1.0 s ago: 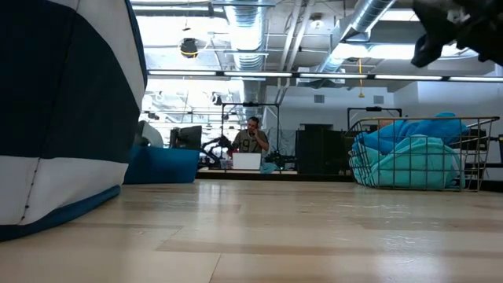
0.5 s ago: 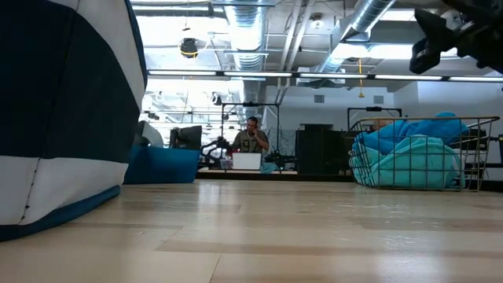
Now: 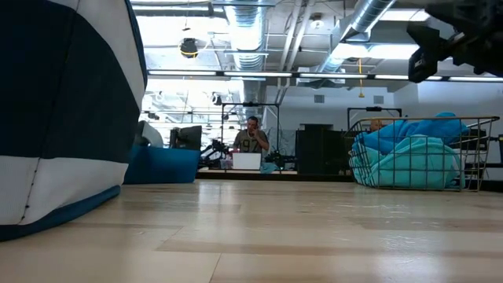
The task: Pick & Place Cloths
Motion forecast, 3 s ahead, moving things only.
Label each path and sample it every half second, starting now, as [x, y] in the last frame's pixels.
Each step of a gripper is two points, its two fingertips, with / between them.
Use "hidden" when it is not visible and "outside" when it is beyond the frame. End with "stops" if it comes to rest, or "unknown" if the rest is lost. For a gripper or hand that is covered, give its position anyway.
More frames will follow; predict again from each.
robot's left gripper: [81, 0]/[81, 0] outside [71, 1]/[71, 0] stops
robot's right gripper: [424, 9]/[405, 25] [417, 24]/[400, 40] [409, 46]/[395, 61] stops

